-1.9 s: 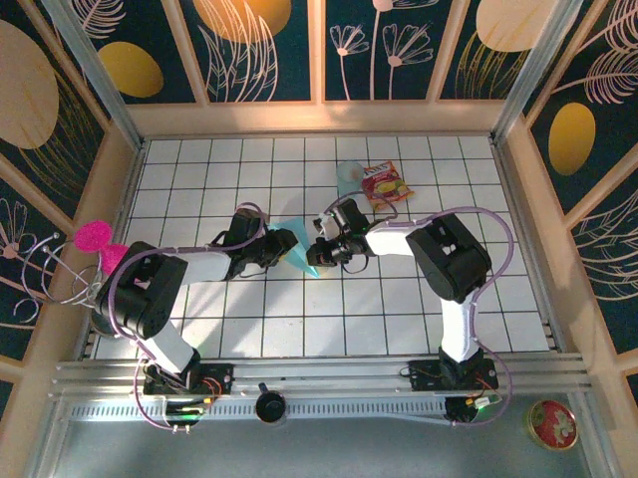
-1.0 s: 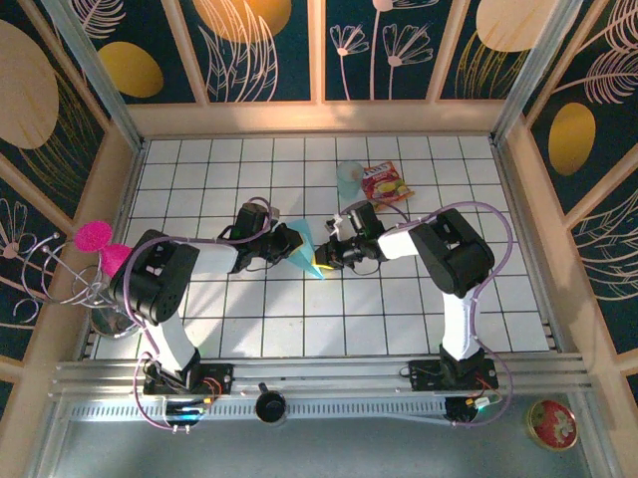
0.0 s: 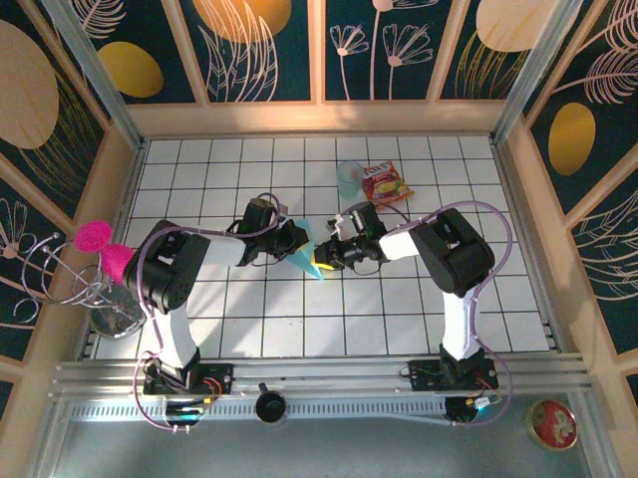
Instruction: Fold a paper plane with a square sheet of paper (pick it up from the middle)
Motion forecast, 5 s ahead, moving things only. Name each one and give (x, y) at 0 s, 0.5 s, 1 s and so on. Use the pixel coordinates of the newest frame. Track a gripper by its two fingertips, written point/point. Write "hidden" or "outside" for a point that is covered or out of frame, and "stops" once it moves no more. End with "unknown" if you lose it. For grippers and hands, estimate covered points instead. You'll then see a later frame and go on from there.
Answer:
robot's right gripper: (311, 262)/(313, 263) (314, 262)/(315, 262) (314, 262)/(315, 263) (318, 258)/(323, 261) (317, 262)/(324, 263) (318, 264)/(323, 264) (318, 264)/(323, 264) (311, 259)/(315, 259) (311, 266)/(314, 266) (311, 267)/(314, 267) (319, 277)/(322, 277)

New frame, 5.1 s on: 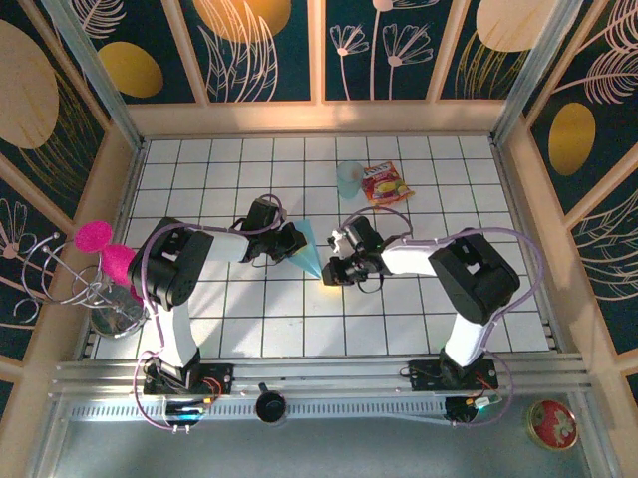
robot's left gripper: (304, 245)/(305, 244) (304, 245)/(305, 244) (305, 243)/(307, 242) (302, 238)/(303, 237) (302, 243)/(304, 242) (302, 242)/(304, 241) (302, 242)/(304, 241) (302, 240)/(304, 239) (293, 226)/(296, 224) (270, 206)/(276, 203) (268, 223)/(276, 216)
robot's right gripper: (323, 281)/(325, 281) (315, 259)/(316, 259) (317, 265)/(317, 265) (318, 264)/(318, 264) (318, 263)/(319, 263) (317, 259)/(318, 259) (310, 256)/(311, 256) (313, 261)/(314, 261) (315, 261)/(315, 261) (319, 260)/(321, 260) (320, 233)/(329, 235)

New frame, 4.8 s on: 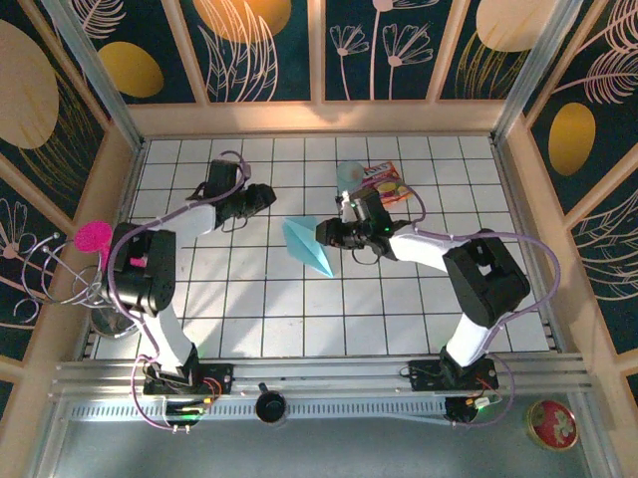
light blue folded paper: (306, 243) (306, 243) (306, 243) (301, 230) (303, 215) (303, 209) (305, 202) (289, 193) (269, 204) (269, 215) (276, 220)
robot's left gripper: (265, 202)/(273, 197) (276, 237)/(283, 229) (279, 233)/(286, 225) (288, 223)/(295, 213) (301, 219)/(305, 212) (309, 217)/(311, 214) (309, 215)/(310, 214) (293, 204)/(295, 204) (276, 217)/(278, 217) (276, 231)/(277, 231) (281, 237)/(286, 239)
robot's right gripper: (315, 235)/(323, 236) (314, 237)/(322, 238) (313, 241)/(315, 241) (310, 216)/(310, 216) (310, 206)/(311, 206) (309, 203)/(310, 203) (313, 201)/(316, 205) (350, 191)/(359, 196) (375, 200)/(387, 206) (385, 205)/(397, 212) (386, 205)/(398, 212)

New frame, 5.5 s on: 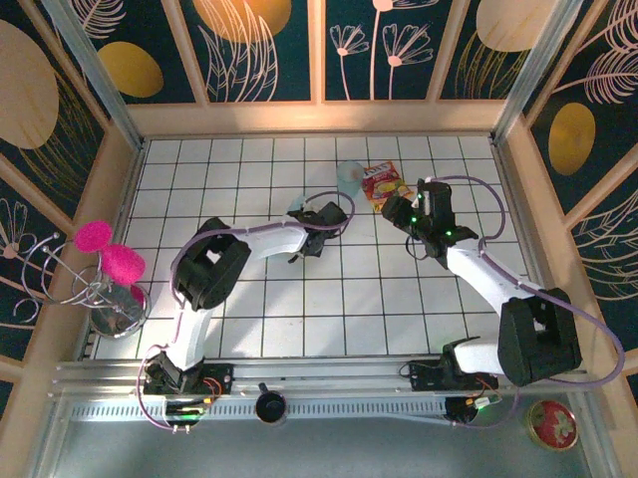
light blue folded paper: (284, 226) (288, 228) (292, 230) (296, 232) (309, 236) (323, 242) (326, 245) (335, 252) stops
robot's left gripper: (292, 238)/(302, 241) (318, 240)/(331, 240) (289, 236)/(303, 233) (280, 238)/(294, 235) (296, 240)/(305, 237) (313, 252)/(319, 250) (313, 251)/(319, 250) (313, 256)/(319, 253) (320, 260)/(322, 258) (316, 265)/(318, 264) (315, 265)/(317, 263)
robot's right gripper: (386, 205)/(398, 212) (384, 207)/(396, 215) (380, 209)/(392, 217) (376, 213)/(388, 221) (363, 222)/(375, 229) (334, 228)/(341, 231) (329, 221)/(334, 223) (348, 230)/(353, 233) (350, 231)/(354, 235) (351, 226)/(361, 234) (352, 246)/(363, 256)

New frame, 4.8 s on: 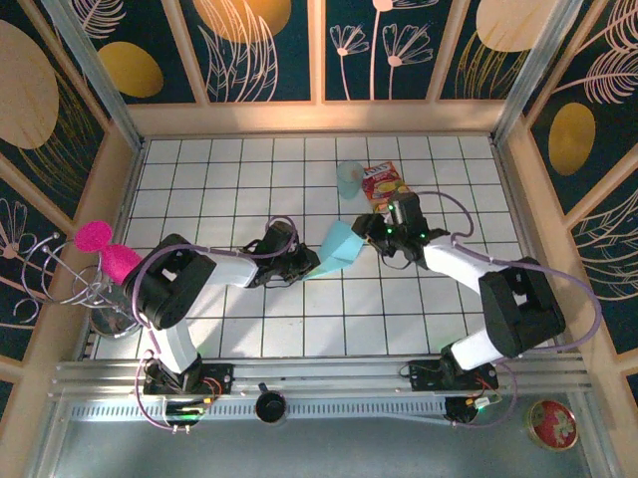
light blue folded paper: (338, 251) (337, 251) (336, 251) (334, 251) (334, 251) (336, 246) (339, 243) (343, 242) (345, 243) (349, 245) (353, 247)
robot's left gripper: (315, 265)/(317, 263) (315, 264)/(317, 263) (315, 264)/(317, 263) (315, 264)/(317, 263) (315, 264)/(317, 262) (313, 251)/(322, 247) (315, 245)/(330, 252) (319, 247)/(331, 258) (326, 248)/(333, 255) (331, 258)/(333, 260) (345, 265)/(345, 265)
robot's right gripper: (354, 228)/(365, 237) (345, 253)/(354, 262) (342, 256)/(350, 263) (337, 249)/(343, 256) (339, 254)/(342, 257) (341, 249)/(341, 249) (341, 243)/(342, 244) (341, 243)/(341, 243) (342, 244)/(342, 244) (356, 227)/(366, 240) (372, 225)/(385, 236)

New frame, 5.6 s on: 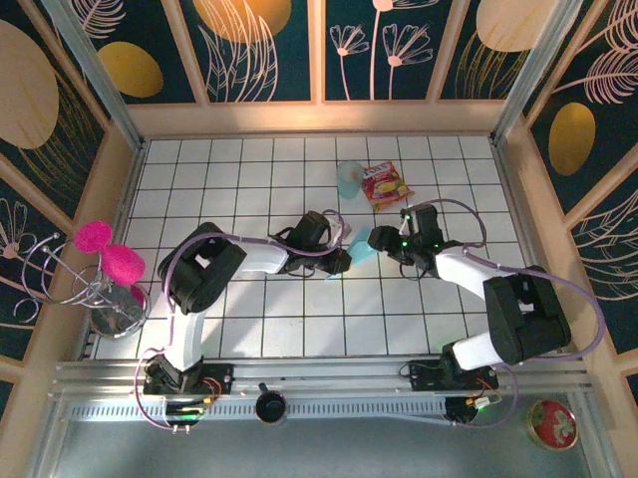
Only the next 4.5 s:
robot's left gripper: (349, 263)/(349, 263) (348, 263)/(348, 263) (349, 263)/(349, 263) (338, 260)/(345, 260) (329, 263)/(339, 263) (332, 264)/(343, 265) (331, 266)/(338, 267) stops
robot's right gripper: (371, 239)/(386, 247) (364, 244)/(381, 251) (362, 245)/(379, 252) (362, 246)/(379, 252) (363, 247)/(379, 253) (363, 247)/(379, 253) (364, 247)/(380, 253) (365, 248)/(380, 254) (361, 228)/(375, 234) (345, 241)/(354, 244)

